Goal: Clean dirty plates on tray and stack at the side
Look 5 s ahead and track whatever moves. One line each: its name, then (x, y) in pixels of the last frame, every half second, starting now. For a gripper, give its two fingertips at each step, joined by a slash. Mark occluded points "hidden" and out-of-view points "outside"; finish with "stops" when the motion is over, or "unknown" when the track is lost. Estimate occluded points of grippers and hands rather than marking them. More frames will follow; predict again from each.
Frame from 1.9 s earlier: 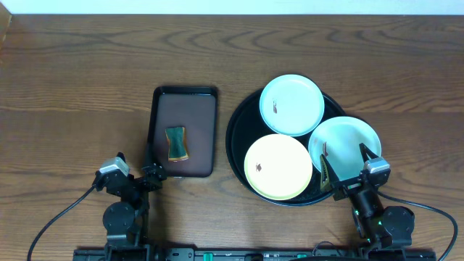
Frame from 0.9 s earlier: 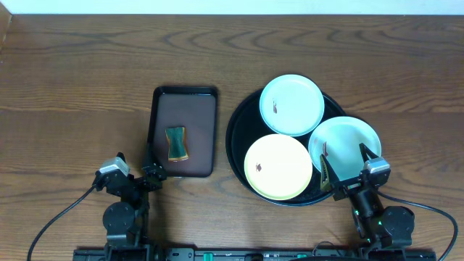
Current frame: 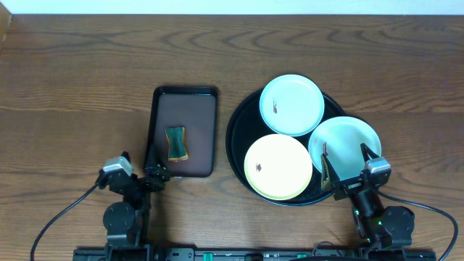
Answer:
green and yellow sponge: (177, 144) (177, 144) (177, 144) (179, 144) (179, 144) (180, 144) (188, 143) (188, 146) (188, 149) (191, 146) (192, 141)
robot's left gripper: (129, 152)/(155, 145) (151, 142)/(178, 146) (160, 147)/(185, 137) (180, 149)/(182, 149) (164, 137)/(183, 133) (179, 134)/(181, 133) (174, 131)/(190, 129) (190, 146)/(191, 146) (176, 148)/(195, 147) (186, 161)/(187, 160) (181, 136)/(197, 136)
robot's right gripper: (323, 155)/(360, 145) (321, 164)/(357, 142) (302, 143)/(329, 134) (300, 142)/(320, 135) stops

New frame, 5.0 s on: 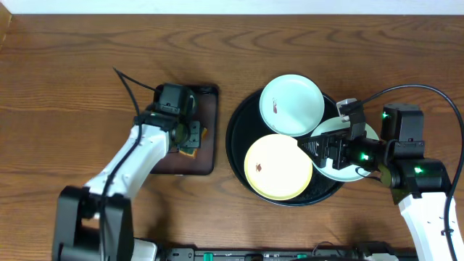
green and yellow sponge: (192, 141) (192, 142) (190, 139) (193, 136) (208, 125) (231, 115) (265, 107) (281, 104) (268, 110) (287, 104) (272, 103)
light blue plate: (291, 105) (291, 105) (291, 105) (292, 105) (292, 105) (292, 107) (289, 111) (287, 114) (286, 116) stops
light blue plate: (344, 149) (344, 149) (344, 149) (344, 149) (344, 149) (345, 147) (346, 143) stops
yellow plate: (278, 167) (278, 167) (278, 167) (278, 167) (278, 167) (281, 169) (288, 174) (292, 178) stops
robot's left gripper: (181, 136)/(197, 136) (190, 145)/(192, 145) (188, 140)/(189, 140) (188, 138)/(190, 138) (197, 132)/(199, 132) (235, 104)/(236, 104) (274, 103)/(276, 103) (281, 105)/(283, 105) (257, 112)/(259, 111) (289, 103)/(291, 103) (261, 102)/(263, 102)
robot's right gripper: (299, 142)/(320, 136) (308, 136)/(328, 133) (304, 104)/(330, 104) (320, 106)/(323, 106) (320, 105)/(320, 105) (327, 114)/(327, 114) (317, 115)/(317, 115) stops

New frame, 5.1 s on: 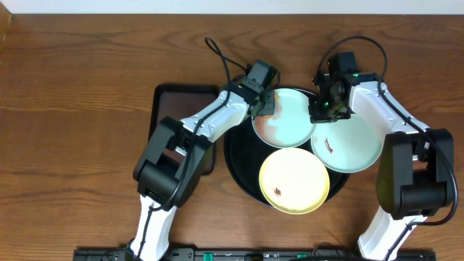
green and yellow sponge: (268, 104) (232, 99) (165, 132) stops
light blue plate: (284, 118) (286, 118) (292, 96) (293, 103) (290, 103) (289, 104) (292, 102) (294, 116) (376, 91) (411, 130) (425, 146)
robot's left gripper: (262, 104)/(263, 104) (227, 100)/(228, 99) (161, 130)/(162, 129) stops
robot's right gripper: (316, 117)/(316, 117) (317, 113)/(317, 113) (325, 86)/(325, 86) (313, 86)/(313, 86) (303, 92)/(303, 92) (304, 91)/(304, 91) (306, 90)/(306, 90) (311, 100)/(311, 100) (412, 107)/(412, 107) (450, 167)/(450, 167) (438, 136)/(451, 156)

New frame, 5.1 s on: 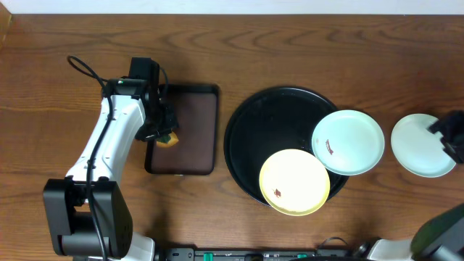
green and yellow sponge: (167, 134) (167, 134) (167, 134) (168, 134) (168, 133) (170, 132) (174, 133) (180, 136) (185, 138) (194, 139) (256, 107)
light blue plate: (348, 143) (346, 141) (343, 138) (327, 131) (299, 121) (290, 118) stops
robot's left gripper: (163, 132)/(165, 131) (163, 131)/(165, 131) (163, 131)/(165, 131) (163, 131)/(165, 130) (165, 129)/(167, 129) (166, 129)/(168, 129) (169, 127)/(171, 126) (184, 137)/(186, 137) (183, 133)/(184, 133) (184, 138)/(186, 137) (252, 103)/(254, 103)
robot's right gripper: (430, 128)/(445, 147) (377, 140)/(390, 145) (376, 152)/(376, 152) (354, 126)/(354, 126) (318, 126)/(324, 129) (317, 121)/(321, 121) (317, 121)/(318, 121) stops

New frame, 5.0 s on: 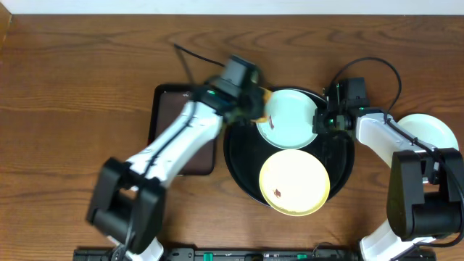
green and yellow sponge: (260, 105) (274, 120) (274, 115) (265, 112) (250, 112) (235, 113) (217, 123) (198, 135) (179, 146) stops
light blue plate: (288, 119) (288, 119) (287, 119) (287, 120) (286, 120) (285, 121) (289, 117) (294, 112) (299, 107) stops
robot's left gripper: (258, 105)/(260, 105) (281, 120)/(282, 120) (258, 110)/(260, 110) (280, 110)/(281, 110) (259, 121)/(261, 121) (243, 113)/(244, 113) (178, 120)/(179, 120) (166, 139)/(182, 135) (160, 140)/(186, 134) stops
robot's right gripper: (318, 123)/(318, 123) (318, 123)/(318, 123) (316, 123)/(316, 123) (316, 123)/(316, 123) (316, 124)/(316, 124) (316, 124)/(316, 124) (315, 121)/(315, 121) (327, 105)/(327, 105) (329, 99)/(329, 99) (319, 98)/(319, 98) (315, 96)/(315, 96)

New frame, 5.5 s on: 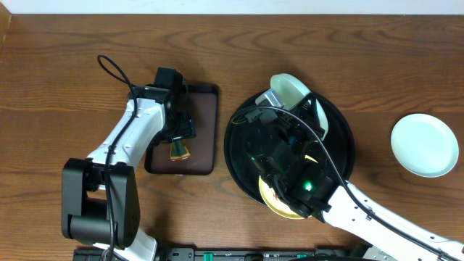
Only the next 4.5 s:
light blue plate: (299, 109) (302, 108) (301, 106) (308, 102) (350, 90) (411, 114) (427, 144) stops
robot's right gripper: (311, 97)/(311, 97) (313, 96)/(313, 96) (313, 96)/(313, 96) (317, 95)/(317, 95) (366, 90)/(366, 90) (461, 142)/(461, 142) (453, 154)/(461, 174) (349, 134)/(365, 141) (326, 172)/(340, 174) (321, 165)/(321, 165)

